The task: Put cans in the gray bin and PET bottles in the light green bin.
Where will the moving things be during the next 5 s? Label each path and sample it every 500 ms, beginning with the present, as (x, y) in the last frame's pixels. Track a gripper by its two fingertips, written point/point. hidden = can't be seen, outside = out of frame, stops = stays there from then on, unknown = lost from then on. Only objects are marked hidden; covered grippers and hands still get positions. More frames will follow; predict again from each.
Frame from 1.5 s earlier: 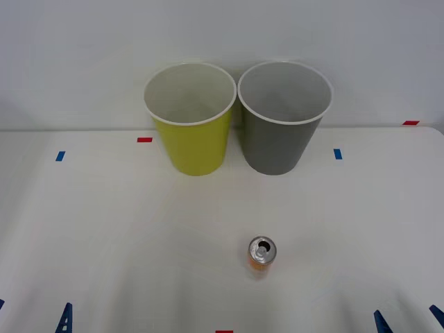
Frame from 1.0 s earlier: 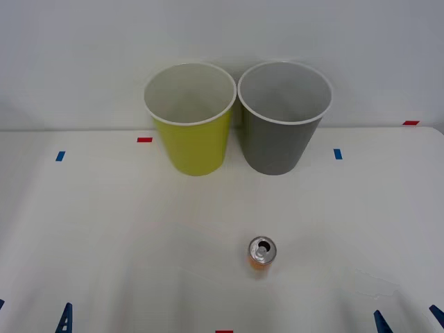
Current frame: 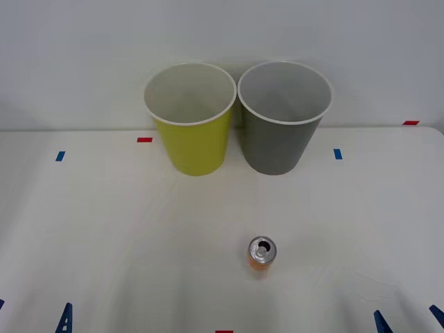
robot's right gripper: (380, 314)/(431, 308) (380, 314)/(431, 308) (380, 314)/(431, 308) (380, 314)/(431, 308) (373, 314)/(423, 308) (346, 315)/(397, 298) (303, 303)/(348, 278) (261, 283)/(302, 255) (240, 267)/(280, 238) (237, 264)/(276, 235) (248, 251)/(262, 241)

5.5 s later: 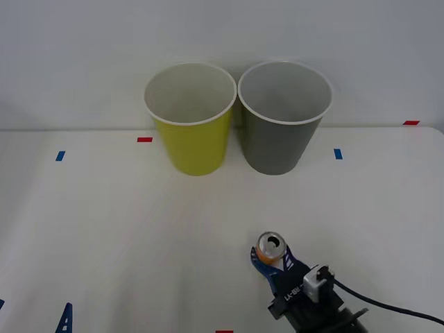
orange drink can: (268, 255) (295, 225) (322, 196) (331, 180) (331, 158) (338, 125) (323, 94) (314, 42) (293, 24) (290, 20) (300, 18)
robot's right gripper: (259, 243)/(260, 243) (291, 215)/(292, 215) (314, 181)/(316, 181) (325, 163)/(327, 162) (327, 140)/(329, 140) (337, 108)/(338, 108) (323, 73)/(325, 74) (313, 20)/(315, 20) (293, 0)/(295, 0) outside outside

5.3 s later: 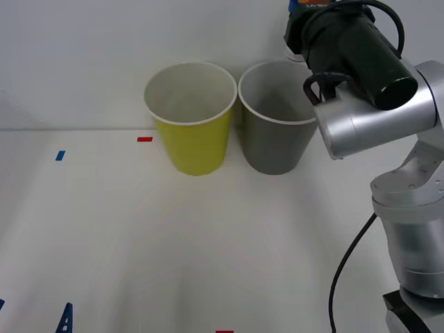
robot's right gripper: outside outside outside (302, 19)/(366, 17) (310, 64)/(374, 56) (321, 112)/(382, 103) (325, 145)/(385, 130) (351, 207)/(410, 193) (362, 229)/(420, 219) (368, 278)/(427, 270) (373, 300)/(433, 291)

